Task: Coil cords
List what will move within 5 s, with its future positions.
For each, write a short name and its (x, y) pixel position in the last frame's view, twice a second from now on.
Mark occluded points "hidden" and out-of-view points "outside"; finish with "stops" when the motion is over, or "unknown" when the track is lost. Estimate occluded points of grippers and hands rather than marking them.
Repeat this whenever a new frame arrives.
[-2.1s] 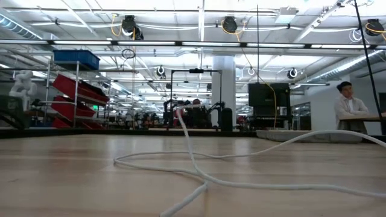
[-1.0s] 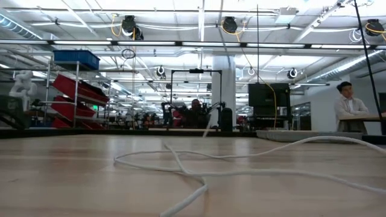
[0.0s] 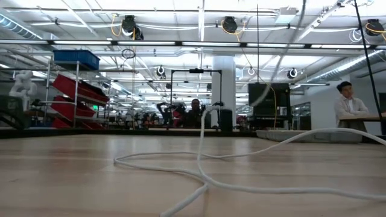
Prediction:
white cord: (249, 153) (236, 153) (228, 153) (233, 157) (235, 170) (251, 169) stops

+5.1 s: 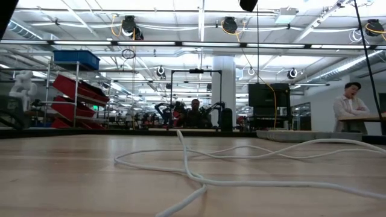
white cord: (251, 169) (251, 169) (251, 168) (254, 162) (257, 157) (256, 152) (252, 150) (252, 150) (255, 162) (253, 159) (251, 156)

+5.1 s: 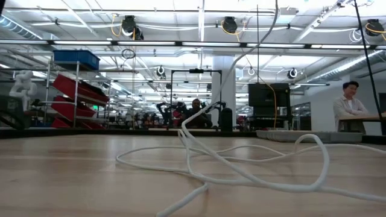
white cord: (251, 156) (251, 156) (251, 156) (251, 156) (250, 156) (250, 156) (248, 156) (243, 154) (233, 150) (223, 149) (216, 156)

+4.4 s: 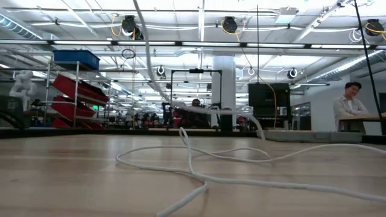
white cord: (224, 147) (218, 155) (224, 158) (239, 155) (239, 154) (239, 154) (238, 154) (238, 154) (237, 155) (226, 156) (225, 156)

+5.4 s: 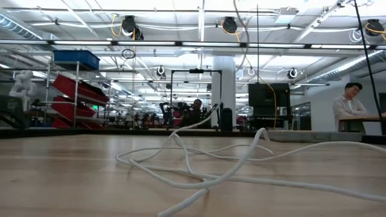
white cord: (229, 156) (230, 156) (226, 156) (219, 156) (216, 156) (222, 156) (227, 155) (226, 152) (217, 162) (212, 156) (220, 157)

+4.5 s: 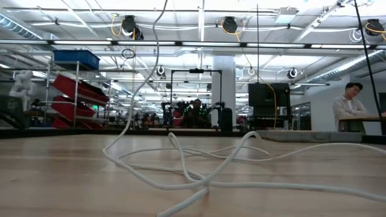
white cord: (212, 156) (220, 157) (227, 158) stops

